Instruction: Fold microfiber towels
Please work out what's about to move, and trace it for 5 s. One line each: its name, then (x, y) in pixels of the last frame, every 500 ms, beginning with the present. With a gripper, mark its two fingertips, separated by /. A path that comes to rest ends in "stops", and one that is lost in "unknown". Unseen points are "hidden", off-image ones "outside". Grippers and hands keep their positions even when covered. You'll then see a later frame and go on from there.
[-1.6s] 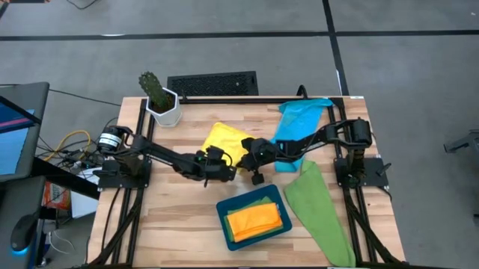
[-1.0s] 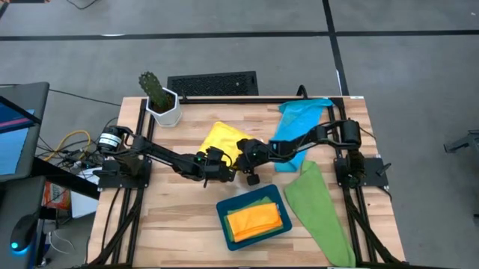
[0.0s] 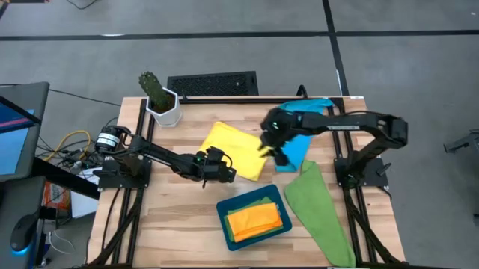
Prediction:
robot's left gripper: (226, 163)/(226, 163) (246, 169)/(246, 169) (247, 168)/(247, 168) (250, 167)/(250, 167) (243, 170)/(243, 170) (241, 168)/(241, 168) (244, 171)/(244, 171) (245, 173)/(245, 173) (234, 171)/(234, 171) (224, 171)/(224, 171) (224, 170)/(224, 170)
robot's right gripper: (260, 157)/(258, 150) (259, 171)/(257, 165) (258, 180)/(255, 175) (260, 181)/(257, 177) (258, 176)/(258, 176) (257, 175)/(257, 175) (250, 170)/(250, 170) (242, 171)/(242, 171) (239, 169)/(239, 169) (236, 175)/(236, 174) (231, 175)/(230, 174)

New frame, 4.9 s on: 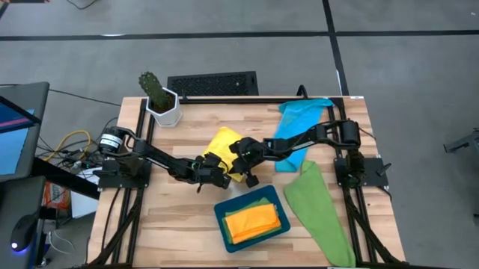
robot's left gripper: (224, 170)/(224, 170) (225, 170)/(225, 170) (230, 172)/(230, 172) (224, 171)/(224, 171) (225, 168)/(225, 168) (229, 159)/(229, 159) (216, 152)/(216, 152) (231, 129)/(231, 129) (225, 146)/(225, 146) (211, 150)/(211, 150) (220, 116)/(220, 116)
robot's right gripper: (229, 174)/(229, 173) (233, 178)/(231, 176) (234, 179)/(230, 172) (233, 172)/(230, 164) (241, 153)/(238, 145) (264, 159)/(262, 154) (264, 160)/(262, 155) (255, 147)/(254, 142) (251, 147)/(250, 141) (251, 147)/(250, 141) (248, 143)/(248, 137)

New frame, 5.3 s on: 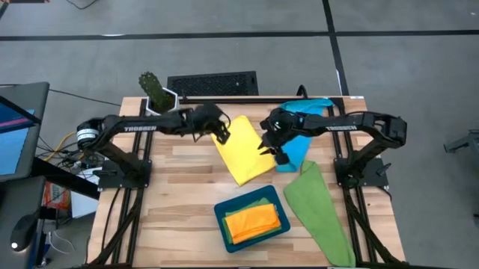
robot's left gripper: (225, 124)/(225, 124) (236, 156)/(236, 156) (236, 159)/(236, 159) (236, 158)/(236, 158) (240, 157)/(240, 157) (239, 166)/(239, 166) (238, 169)/(238, 169) (234, 171)/(234, 171) (233, 163)/(233, 163) (236, 158)/(236, 158) (237, 163)/(237, 163)
robot's right gripper: (260, 154)/(258, 149) (266, 168)/(264, 163) (270, 169)/(267, 164) (269, 167)/(268, 166) (269, 164)/(268, 163) (260, 157)/(260, 156) (259, 148)/(259, 148) (254, 148)/(254, 147) (253, 143)/(253, 142) stops

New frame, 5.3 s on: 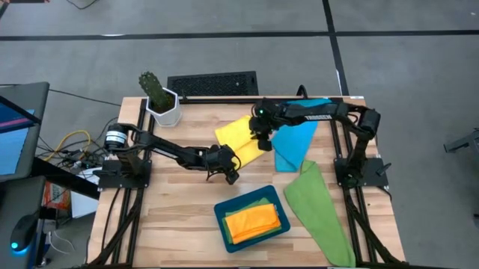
robot's left gripper: (236, 165)/(236, 165) (239, 157)/(239, 157) (237, 162)/(237, 162) (238, 155)/(238, 155) (235, 160)/(235, 160) (238, 156)/(238, 156) (243, 167)/(243, 167) (244, 172)/(244, 172) (243, 167)/(243, 167) (238, 169)/(238, 169) (230, 163)/(230, 163)
robot's right gripper: (252, 139)/(251, 134) (262, 139)/(261, 135) (260, 142)/(260, 140) (257, 134)/(257, 132) (258, 137)/(258, 135) (262, 138)/(262, 136) (262, 151)/(262, 149) (264, 148)/(264, 146) (256, 152)/(256, 150) (255, 154)/(255, 153) (254, 144)/(254, 143)

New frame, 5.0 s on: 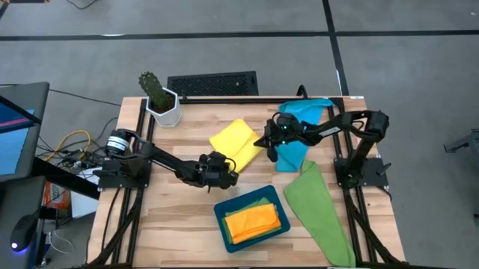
robot's left gripper: (230, 163)/(230, 163) (232, 164)/(232, 164) (238, 161)/(238, 161) (237, 166)/(237, 166) (232, 155)/(232, 155) (203, 129)/(210, 129) (202, 139)/(208, 138) (209, 143)/(216, 142) (213, 141)/(217, 141) (218, 142)/(219, 142) (220, 125)/(220, 125)
robot's right gripper: (254, 144)/(254, 143) (256, 147)/(256, 143) (257, 145)/(257, 142) (257, 132)/(257, 129) (251, 120)/(253, 114) (256, 100)/(260, 92) (247, 121)/(250, 114) (242, 120)/(246, 113) (242, 122)/(245, 115) (244, 112)/(248, 106) (259, 97)/(262, 92)

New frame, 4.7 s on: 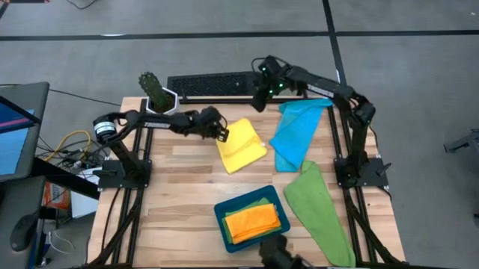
robot's left gripper: (219, 132)/(219, 132) (221, 127)/(221, 127) (229, 141)/(229, 141) (233, 158)/(233, 158) (230, 161)/(230, 161) (230, 165)/(230, 165) (229, 165)/(229, 165) (228, 162)/(231, 168) (230, 147)/(235, 152) (227, 166)/(229, 168) (225, 165)/(227, 167)
robot's right gripper: (251, 103)/(254, 97) (261, 101)/(264, 96) (261, 105)/(263, 101) (258, 110)/(260, 106) (251, 134)/(251, 129) (248, 145)/(249, 140) (251, 145)/(252, 139) (250, 144)/(252, 138) (250, 144)/(252, 138) (250, 144)/(251, 138) (243, 148)/(244, 141)

